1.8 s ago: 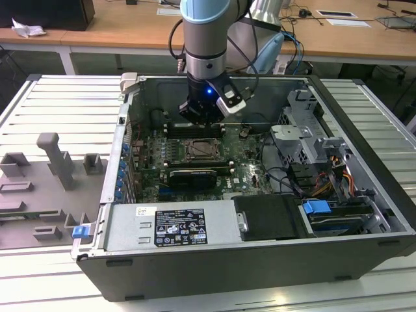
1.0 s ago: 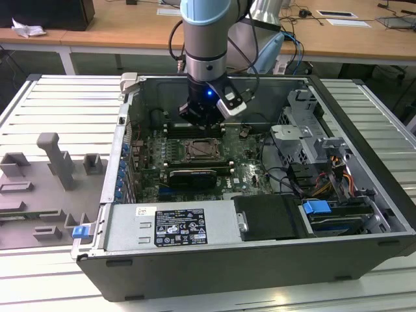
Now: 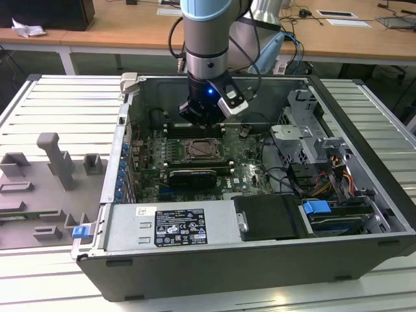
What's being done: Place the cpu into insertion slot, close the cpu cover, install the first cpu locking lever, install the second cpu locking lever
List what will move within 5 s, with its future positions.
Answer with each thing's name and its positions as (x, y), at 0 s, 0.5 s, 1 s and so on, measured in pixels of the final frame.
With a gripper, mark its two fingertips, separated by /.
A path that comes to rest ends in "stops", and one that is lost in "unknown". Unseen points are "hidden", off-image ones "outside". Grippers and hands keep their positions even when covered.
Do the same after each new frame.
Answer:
gripper: (209, 137)/(208, 137) (209, 138)/(209, 138) (210, 142)/(209, 142) (209, 146)/(209, 147) (207, 155)/(207, 155) (198, 157)/(198, 157) (198, 160)/(197, 160) (193, 160)/(193, 160) (190, 160)/(190, 160) (187, 160)/(187, 160) (186, 161)/(185, 161)

